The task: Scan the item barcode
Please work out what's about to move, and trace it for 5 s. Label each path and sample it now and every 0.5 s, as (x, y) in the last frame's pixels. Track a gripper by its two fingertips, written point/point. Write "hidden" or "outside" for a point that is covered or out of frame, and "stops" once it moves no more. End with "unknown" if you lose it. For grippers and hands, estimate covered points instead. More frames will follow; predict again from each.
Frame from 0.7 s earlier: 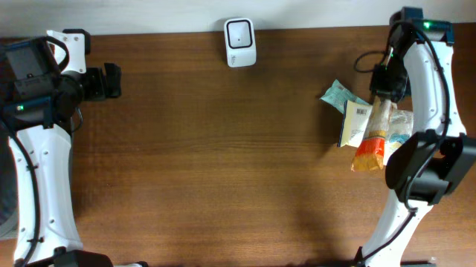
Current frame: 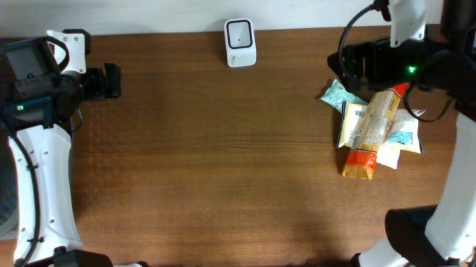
robot's left gripper: (77, 71)/(119, 71) (77, 71)/(119, 71) (77, 71)/(119, 71) (77, 71)/(119, 71) (77, 71)/(119, 71) (70, 86)/(114, 84) (78, 134)/(128, 133) (96, 164)/(142, 160) (102, 172)/(145, 169) stops
robot's right gripper: (328, 59)/(372, 46) (355, 39)/(410, 31) (354, 94)/(405, 88) (334, 157)/(376, 152) (330, 163)/(370, 158) stops

